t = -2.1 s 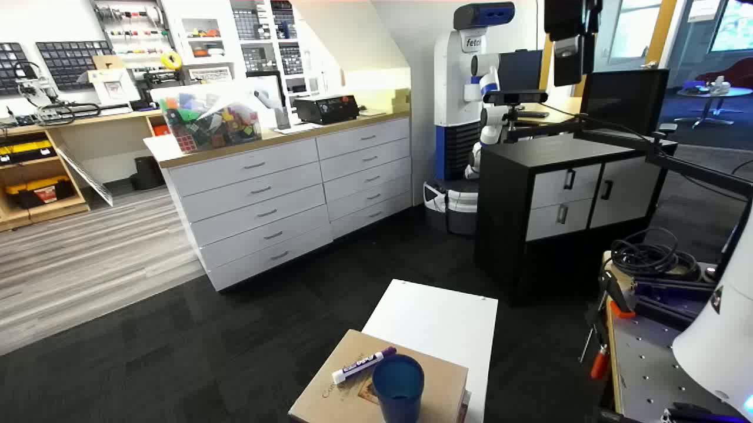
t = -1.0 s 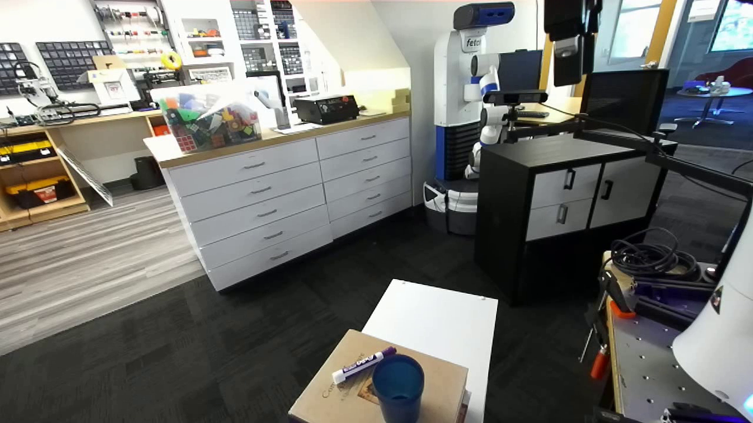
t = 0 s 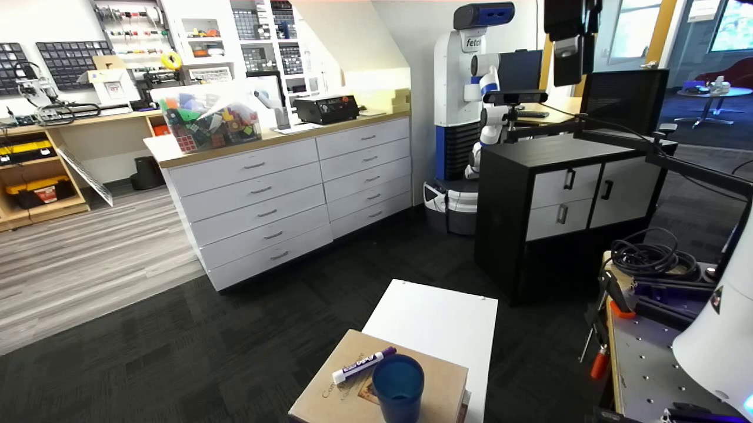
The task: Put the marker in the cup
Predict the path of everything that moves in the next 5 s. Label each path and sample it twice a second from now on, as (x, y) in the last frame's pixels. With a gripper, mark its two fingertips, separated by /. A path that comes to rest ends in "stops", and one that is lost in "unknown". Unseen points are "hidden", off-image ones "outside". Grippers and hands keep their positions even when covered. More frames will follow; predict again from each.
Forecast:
gripper: (577, 74)/(563, 83) (577, 74)/(563, 83) (577, 74)/(563, 83) (565, 86)/(555, 97) (515, 120)/(514, 135) (463, 155)/(474, 177) (438, 173)/(454, 198) (439, 175)/(455, 200) (412, 187)/(427, 215) (393, 202)/(412, 228) (386, 220)/(411, 244)

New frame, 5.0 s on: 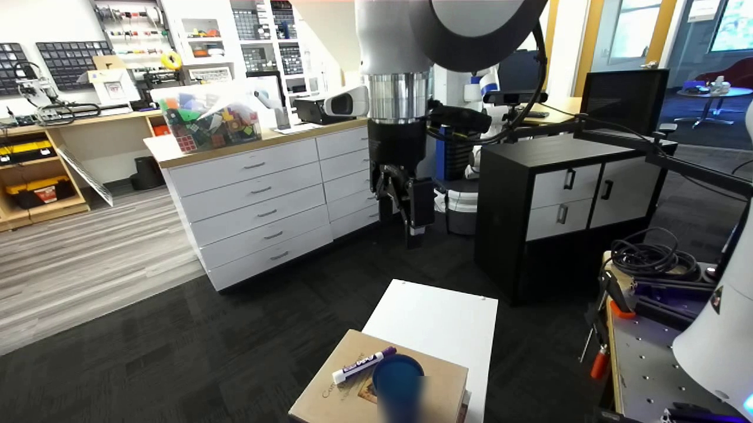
gripper: (386, 220)/(411, 244) (382, 235)/(414, 257) (385, 241)/(417, 263) (385, 261)/(417, 285) (381, 288)/(414, 315) (376, 300)/(413, 326) (377, 315)/(414, 341) (378, 326)/(417, 350) (372, 334)/(412, 356) (365, 336)/(402, 360) (371, 344)/(401, 369)

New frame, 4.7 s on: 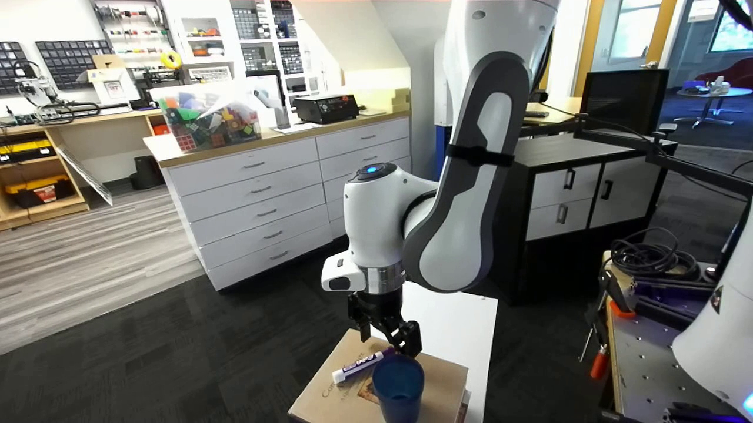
purple and white marker: (365, 364) (364, 363) (364, 361) (365, 352) (367, 339) (377, 319) (386, 311) (395, 303) (404, 304) (411, 317) (407, 339)
gripper: (366, 339)/(401, 363) (371, 345)/(395, 367) (374, 348)/(382, 357) (383, 351)/(387, 358) (381, 328)/(385, 334) (393, 307)/(397, 312) (395, 287)/(400, 292) (405, 278)/(411, 284) (415, 285)/(421, 290) (421, 295)/(427, 301) (415, 315)/(422, 321)

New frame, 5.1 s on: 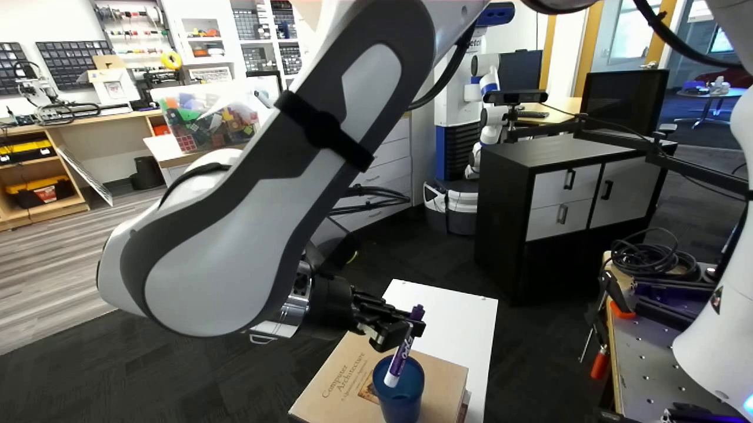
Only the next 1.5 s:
purple and white marker: (405, 345) (408, 357) (401, 396) (407, 396)
gripper: (413, 322)/(419, 328) (414, 329)/(422, 336) (400, 312)/(424, 332) (384, 304)/(415, 333)

